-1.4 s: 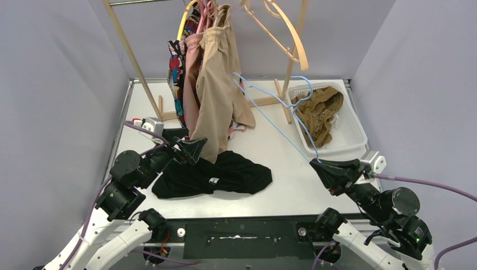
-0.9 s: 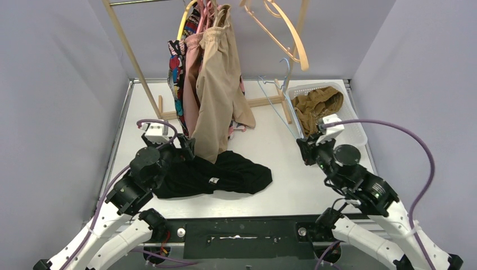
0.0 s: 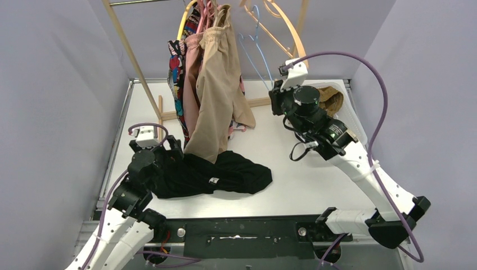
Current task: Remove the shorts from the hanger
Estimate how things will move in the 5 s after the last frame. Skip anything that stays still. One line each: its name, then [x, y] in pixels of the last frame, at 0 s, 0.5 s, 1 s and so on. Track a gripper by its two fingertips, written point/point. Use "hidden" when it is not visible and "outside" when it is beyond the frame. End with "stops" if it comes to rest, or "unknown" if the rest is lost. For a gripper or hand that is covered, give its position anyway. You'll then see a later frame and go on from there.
blue wire hanger: [257, 49] [256, 39] [254, 28] [254, 22] [254, 29] [254, 36] stops
robot's right gripper: [272, 91]/[272, 91] [272, 73]/[272, 73] [270, 56]/[270, 56] [265, 62]/[268, 61] [268, 73]/[290, 69] [256, 129]/[273, 118] [227, 181]/[231, 159] [217, 191]/[218, 169] [218, 183]/[221, 161] [221, 183]/[226, 162] [226, 181]/[226, 180]

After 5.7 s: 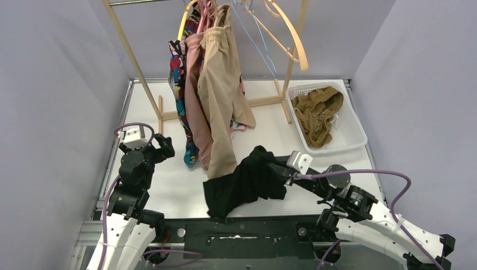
black shorts: [247, 182] [259, 174] [259, 180] [259, 180] [257, 174] [264, 171] [273, 160] [294, 140] [330, 124] [345, 103] [335, 130]
robot's right gripper: [263, 158]/[264, 157] [275, 139]/[276, 139] [254, 174]/[270, 169] [255, 171]/[276, 167] [254, 169]/[268, 169] [275, 167]/[277, 167] [285, 152]/[288, 153] [302, 129]/[305, 130] [342, 111]/[345, 112] [363, 85]/[367, 87] [336, 126]/[338, 127]

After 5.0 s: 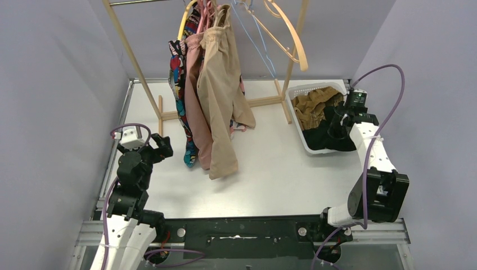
robot's right gripper: [336, 125]/[339, 126] [339, 103]/[342, 104] [337, 135]/[340, 136] [341, 120]/[343, 121] [330, 134]/[332, 135] [334, 125]/[343, 130] [337, 117]/[341, 119] [330, 139]/[332, 140] [335, 122]/[346, 128] [294, 133]/[308, 134] [262, 151]/[275, 137]

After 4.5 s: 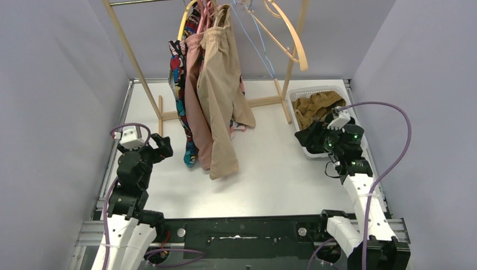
beige shorts: [223, 93] [223, 93] [223, 93] [223, 93] [224, 93] [225, 92] [233, 92] [237, 91] [240, 91] stops
pink shorts: [200, 97] [200, 97] [200, 97] [200, 97] [200, 97] [201, 96] [208, 95] [211, 95] [214, 94] stops
colorful patterned shorts: [183, 93] [183, 93] [183, 93] [183, 93] [183, 93] [183, 93] [190, 93] [192, 93] stops
robot's right gripper: [297, 133]/[311, 135] [265, 150]/[277, 137] [234, 119]/[253, 111] [213, 92]/[236, 86] [197, 94]/[219, 84] [212, 81]/[233, 76] [233, 71]/[252, 70] [223, 58]/[246, 54] [234, 60]/[243, 58] [240, 58]/[249, 56] [241, 62]/[250, 60]

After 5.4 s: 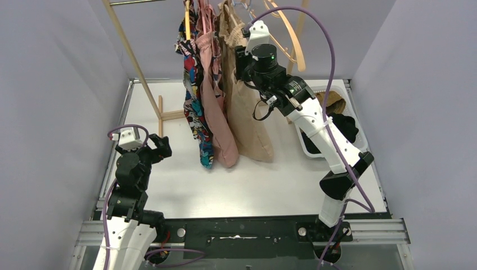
beige shorts: [244, 88] [244, 87] [244, 87] [245, 87] [246, 87] [247, 87] [248, 87] [248, 86] [249, 85] [250, 80] [249, 79]
robot's right gripper: [239, 63]/[248, 61] [237, 62]/[245, 60] [236, 56]/[245, 53] [237, 49]/[246, 47] [236, 66]/[249, 62] [250, 70]/[250, 70] [251, 68]/[252, 68] [254, 57]/[255, 57] [254, 65]/[264, 64] [256, 65]/[258, 65] [254, 69]/[256, 69]

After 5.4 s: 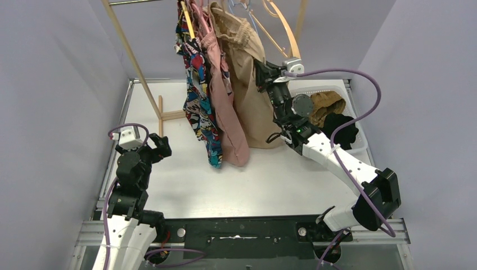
pink shorts: [223, 92] [223, 92] [223, 92] [224, 92] [224, 92] [222, 92] [224, 92] [226, 92] [229, 93] [233, 92] [238, 90]
robot's left gripper: [145, 142]/[165, 136] [145, 142]/[165, 136] [145, 142]/[165, 136] [145, 142]/[165, 136] [145, 142]/[165, 136] [145, 142]/[165, 136] [146, 142]/[165, 136] [154, 134]/[172, 131] [209, 83]/[218, 86] [251, 78]/[264, 76] [256, 66]/[267, 62]
robot's right gripper: [257, 59]/[258, 58] [254, 67]/[264, 64] [251, 55]/[263, 51] [254, 58]/[255, 57] [256, 46]/[257, 46] [252, 63]/[260, 61] [258, 63]/[259, 62] [260, 52]/[261, 52] [262, 67]/[263, 67] [265, 73]/[266, 72] [264, 73]/[265, 72]

